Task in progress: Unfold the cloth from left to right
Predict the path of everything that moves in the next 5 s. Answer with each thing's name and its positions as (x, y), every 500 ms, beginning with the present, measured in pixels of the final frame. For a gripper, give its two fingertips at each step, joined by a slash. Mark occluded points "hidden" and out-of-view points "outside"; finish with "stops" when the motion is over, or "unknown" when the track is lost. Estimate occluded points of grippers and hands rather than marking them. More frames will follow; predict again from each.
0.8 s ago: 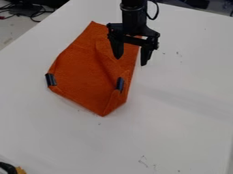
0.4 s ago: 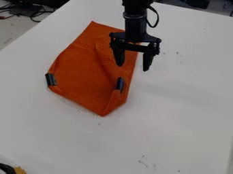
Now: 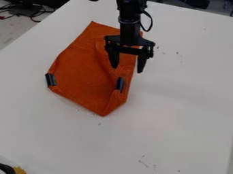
orange cloth: (98, 68) (98, 68) (98, 68) (98, 68) (98, 68) (97, 68) (96, 66) (101, 66) (106, 65) (111, 65) (112, 66)
black robot gripper: (115, 68)/(139, 73) (106, 53)/(131, 57) (98, 37)/(122, 41) (92, 46)/(115, 47) (89, 54)/(111, 54) (95, 53)/(106, 53) (98, 42)/(104, 41) (129, 33)/(134, 34) (158, 48)/(164, 50) (172, 64)/(178, 66) (170, 68)/(180, 71)

